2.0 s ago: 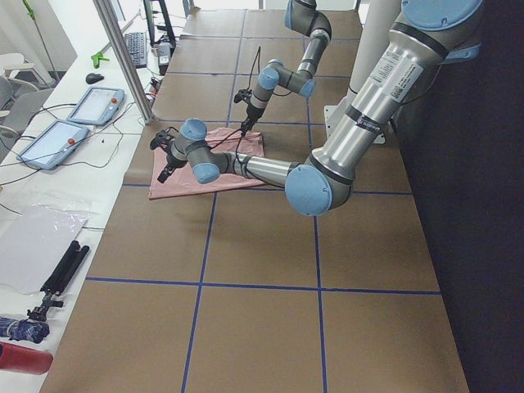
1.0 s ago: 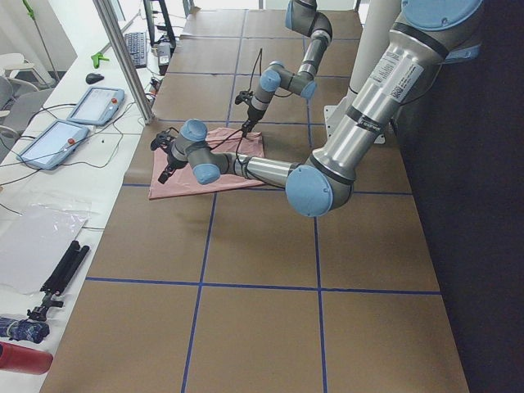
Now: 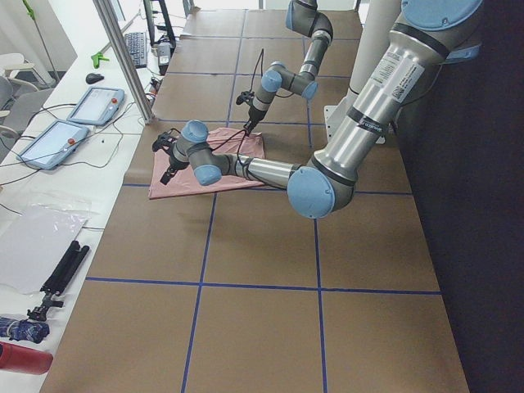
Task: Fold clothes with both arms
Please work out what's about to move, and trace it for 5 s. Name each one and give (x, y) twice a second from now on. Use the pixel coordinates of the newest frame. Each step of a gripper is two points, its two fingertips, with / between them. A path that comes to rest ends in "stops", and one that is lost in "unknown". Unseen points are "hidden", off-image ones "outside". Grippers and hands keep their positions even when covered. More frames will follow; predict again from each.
pink shirt: (208, 164) (228, 149) (248, 135) (254, 132) stops
robot's left gripper: (165, 183)/(178, 169) (167, 182)/(179, 168) (167, 179)/(180, 165) (194, 171)/(203, 154) (252, 161)/(255, 142) (288, 156)/(286, 141) (299, 154)/(298, 144) (306, 153)/(305, 144) (312, 152)/(311, 144) stops
robot's right gripper: (247, 135)/(248, 134) (255, 123)/(255, 123) (279, 107)/(279, 106) (292, 104)/(292, 104) stops

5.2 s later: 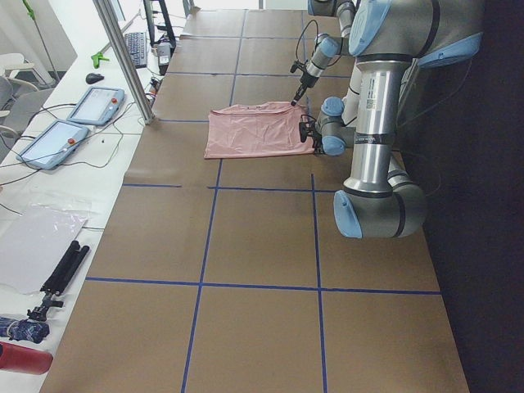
pink shirt: (257, 131) (257, 131) (259, 131) (264, 130) (267, 132) stops
robot's left gripper: (315, 154)/(314, 147) (315, 152)/(314, 150) (315, 144)/(315, 144) (327, 111)/(327, 111) (316, 104)/(316, 103) (287, 120)/(287, 119) (254, 138)/(254, 137) (227, 156)/(231, 145) (227, 156)/(233, 140) (221, 155)/(229, 140) (190, 191)/(208, 176)
robot's right gripper: (293, 105)/(293, 105) (293, 105)/(293, 105) (293, 105)/(293, 104) (298, 88)/(299, 87) (301, 80)/(301, 80) (274, 93)/(275, 93) (239, 109)/(240, 108) (216, 111)/(222, 102) (215, 107)/(220, 96) (221, 81)/(223, 70) (228, 38)/(226, 28)

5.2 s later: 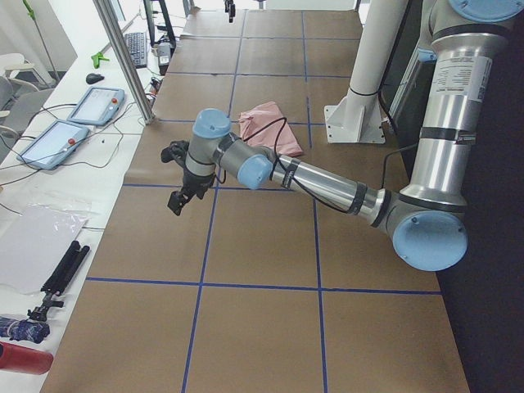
robot's left gripper: (178, 212)/(199, 197) (185, 287)/(206, 263) (219, 317)/(232, 287) (219, 304)/(230, 273) (218, 308)/(229, 277) (224, 313)/(234, 282) stops
robot's right gripper: (231, 25)/(227, 15) (253, 10)/(251, 2) (265, 11)/(264, 4) (264, 10)/(263, 3) (266, 11)/(265, 4) stops

